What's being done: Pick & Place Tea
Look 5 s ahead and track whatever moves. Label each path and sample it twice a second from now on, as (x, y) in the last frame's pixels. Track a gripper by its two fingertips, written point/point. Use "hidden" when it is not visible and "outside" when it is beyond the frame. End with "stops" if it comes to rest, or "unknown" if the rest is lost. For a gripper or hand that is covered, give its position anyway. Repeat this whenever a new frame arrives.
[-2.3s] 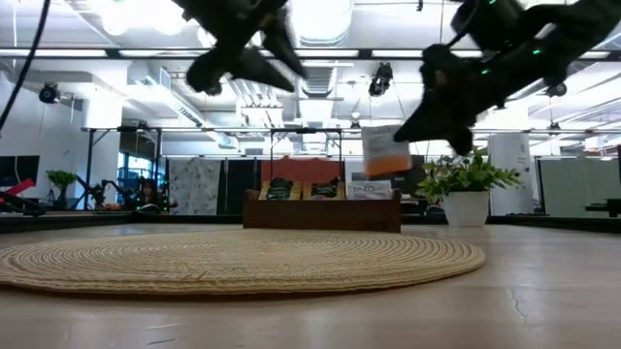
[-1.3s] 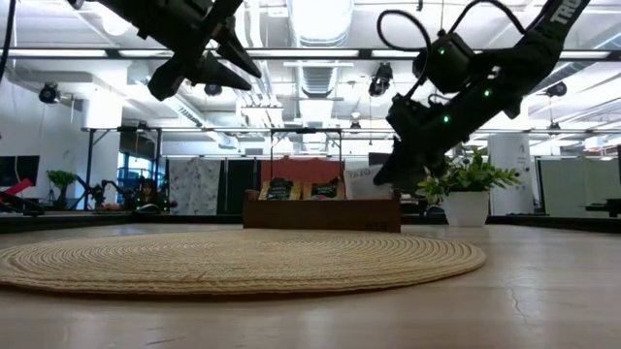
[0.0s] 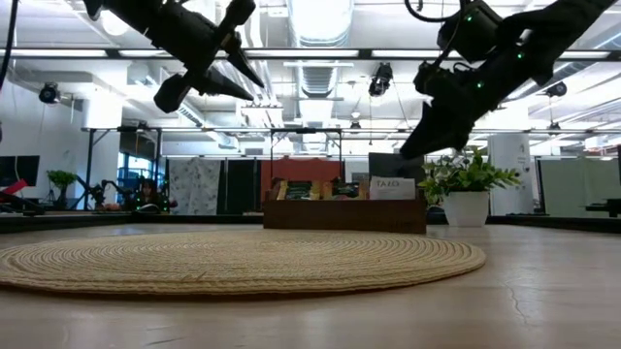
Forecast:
robot's left gripper: (254, 96)/(263, 85) (252, 78)/(260, 68) (261, 83)/(269, 74) (267, 96)/(275, 87) (264, 100)/(273, 92) (264, 101)/(273, 93) (267, 102)/(276, 94) (278, 104)/(287, 97) (290, 97)/(299, 91) (322, 96)/(329, 87) (364, 37)/(374, 19)
robot's right gripper: (400, 158)/(403, 161) (395, 150)/(397, 154) (391, 145)/(392, 148) (392, 146)/(393, 150) (392, 146)/(393, 150) (406, 162)/(408, 166) (457, 194)/(462, 199) (527, 201)/(529, 209) outside outside outside

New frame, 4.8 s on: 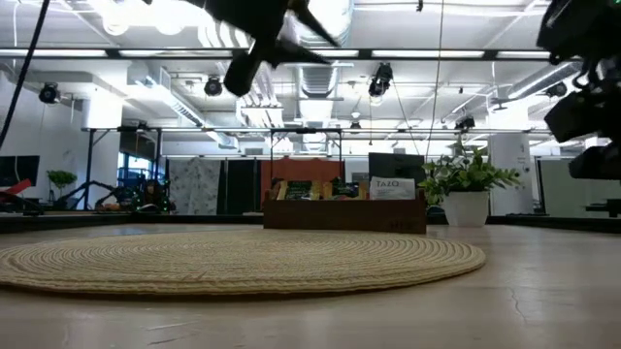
green and yellow tea packet: hidden hidden hidden (556, 248) (539, 247) (543, 248) (563, 250) (577, 252) (556, 230) (519, 194) (472, 164)
green and yellow tea packet: hidden hidden hidden (541, 253) (519, 251) (516, 251) (500, 248) (490, 245) (477, 245) (455, 245) (438, 245)
green and yellow tea packet: hidden hidden hidden (549, 258) (529, 256) (529, 256) (523, 254) (519, 252) (506, 249) (485, 244) (468, 240)
robot's left gripper: (329, 64)/(337, 52) (481, 6)/outside (508, 79)/(536, 53) (487, 118)/(516, 94) (513, 124)/(535, 104) outside (558, 261)/(588, 246) (542, 270)/(568, 256) (542, 273)/(569, 259) (516, 239)/(543, 226) (440, 102)/(463, 85)
robot's right gripper: outside outside outside (606, 241)/(600, 251) (604, 206)/(601, 214) (602, 223)/(595, 234) (615, 231)/(601, 247) outside/(614, 253) (587, 229)/(586, 230) (562, 201)/(562, 201) (467, 135)/(467, 135)

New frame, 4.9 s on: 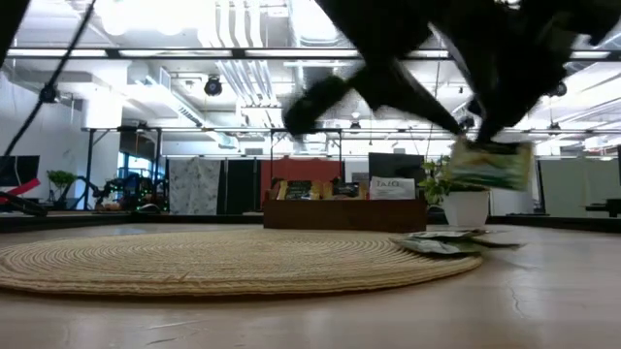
green and yellow tea packet: (489, 165) (406, 162) (323, 159) (298, 181) (298, 201) stops
robot's left gripper: (476, 143)/(501, 127) (321, 48)/(339, 32) outside (182, 7)/outside (165, 60)/(171, 48) (180, 45)/(185, 31) (262, 42)/(266, 27) (362, 103)/(366, 92) (409, 184)/(413, 177) (412, 223)/(418, 217) (410, 229)/(416, 222)
robot's right gripper: (488, 145)/(488, 145) (384, 111)/(384, 111) (316, 133)/(316, 133) (290, 159)/(290, 159) (295, 168)/(295, 168) (323, 155)/(323, 155) (430, 119)/(430, 122) (511, 151)/(535, 181) (502, 212)/(533, 239) (485, 214)/(514, 242) (473, 219)/(493, 238)

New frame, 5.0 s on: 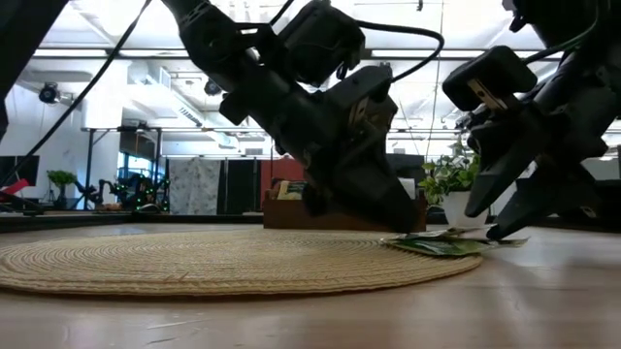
round woven placemat: (232, 263) (232, 263) (232, 263) (232, 263) (234, 263) (241, 266) stops
green and yellow tea packet: (436, 244) (432, 233) (428, 239) (427, 240) (444, 236) (461, 234) (450, 216) (376, 154) (326, 151) (300, 160) (298, 182)
green and yellow tea packet: (470, 240) (465, 246) (465, 246) (465, 246) (473, 245) (491, 248) stops
robot's left gripper: (410, 229)/(416, 222) (420, 227)/(428, 218) (436, 209)/(446, 199) (408, 215)/(417, 206) (399, 251)/(407, 245) (421, 254)/(430, 248) (428, 245)/(439, 236) (354, 142)/(365, 133) (256, 103)/(262, 91) (209, 111)/(213, 100) (209, 112)/(213, 101)
robot's right gripper: (473, 219)/(493, 238) (445, 216)/(451, 222) (437, 213)/(443, 219) (450, 204)/(470, 225) (454, 201)/(476, 225) (456, 232)/(473, 250) (443, 214)/(445, 217) (385, 153)/(385, 153) (328, 147)/(328, 147) (301, 152)/(301, 152) (301, 180)/(301, 180)

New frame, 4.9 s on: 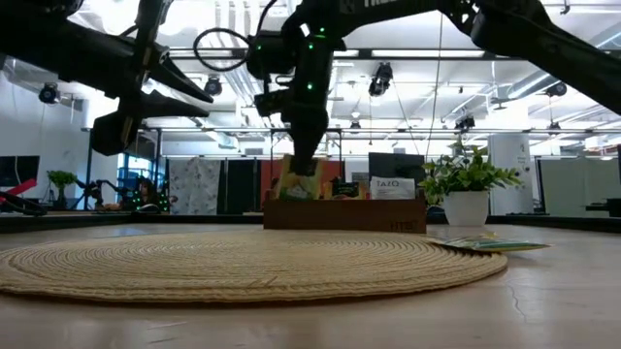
green and yellow tea packet: (298, 180) (298, 189) (299, 198) stops
robot's left gripper: (209, 112)/(213, 101) (209, 113)/(213, 102) (208, 113)/(213, 102) (209, 114)/(213, 103) (238, 114)/(243, 103) (277, 74)/(282, 60) (402, 114)/(414, 99) (476, 196)/(497, 187) (484, 230)/(504, 221) (475, 251)/(494, 242) (468, 253)/(486, 246)
robot's right gripper: (300, 174)/(300, 174) (299, 192)/(299, 192) (297, 188)/(299, 187) (309, 144)/(311, 146) (325, 112)/(327, 118) (378, 111)/(380, 118) (491, 201)/(489, 206) (510, 210)/(504, 218) (501, 231)/(495, 239) (499, 226)/(493, 236) (484, 236)/(479, 246)

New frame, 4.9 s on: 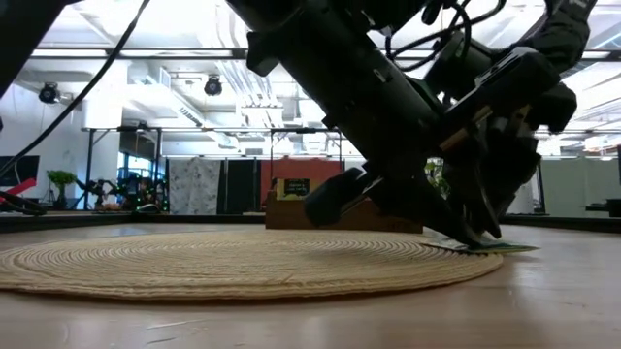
round woven placemat: (242, 265) (242, 265) (241, 264) (234, 263) (213, 259) stops
green and yellow tea packet: (480, 245) (480, 244) (479, 243) (470, 234) (402, 182) (307, 141) (300, 170) (298, 194) (298, 199) stops
robot's left gripper: (469, 253)/(488, 246) (467, 257)/(486, 250) (465, 258)/(484, 251) (459, 260)/(477, 254) (383, 166)/(400, 157) (294, 98)/(307, 88) (201, 91)/(211, 84) (197, 120)/(204, 110) (191, 145)/(198, 136) (190, 147)/(197, 138) (207, 124)/(212, 114)
robot's right gripper: (479, 224)/(474, 234) (473, 225)/(468, 235) (477, 235)/(469, 248) (485, 239)/(485, 239) (433, 155)/(433, 155) (327, 135)/(327, 135) (307, 162)/(307, 162) (310, 178)/(310, 178) (306, 191)/(306, 191) (308, 188)/(310, 187) (319, 129)/(319, 135)

